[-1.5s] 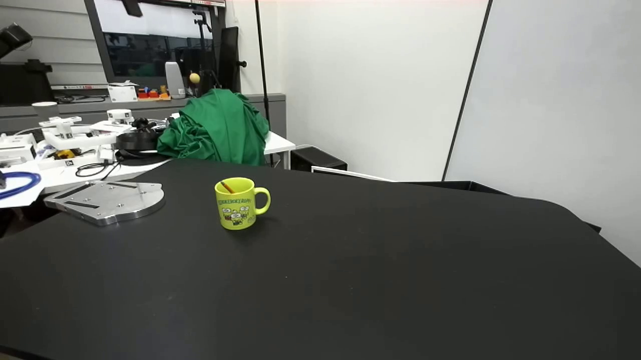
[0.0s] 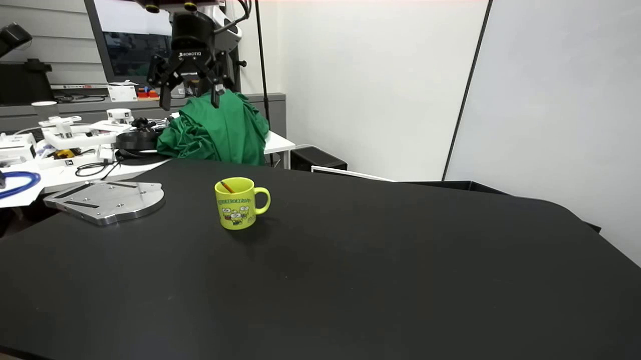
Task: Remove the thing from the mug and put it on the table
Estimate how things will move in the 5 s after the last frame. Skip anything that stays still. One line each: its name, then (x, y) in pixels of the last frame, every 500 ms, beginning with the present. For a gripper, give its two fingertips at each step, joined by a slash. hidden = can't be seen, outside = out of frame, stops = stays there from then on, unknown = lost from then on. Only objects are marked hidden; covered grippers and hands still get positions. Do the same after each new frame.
gripper: (213, 107)/(167, 109) (225, 120)/(182, 123) (231, 141)/(190, 143) (235, 153)/(194, 155) (236, 165)/(195, 167) (236, 175)/(196, 176) (239, 181)/(200, 181) (242, 184)/(203, 182) (244, 188)/(205, 186) (236, 195)/(211, 193) (228, 196)/(224, 196)

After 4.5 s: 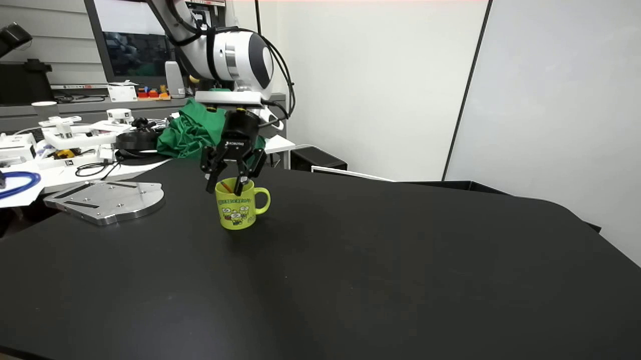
orange hex key: (236, 200) (237, 200) (237, 196) (238, 154) (240, 109) (297, 140) (319, 189) (327, 216) (323, 230) (317, 244) (317, 244)
gripper: (236, 194)/(210, 192) (229, 196)/(224, 196) (224, 186)/(220, 186) (203, 132)/(199, 131) (224, 95)/(219, 94) (285, 139)/(281, 139) (301, 199)/(298, 198) (305, 230)/(302, 229) (299, 242)/(296, 241) (304, 244)/(291, 234) (307, 242)/(285, 227)

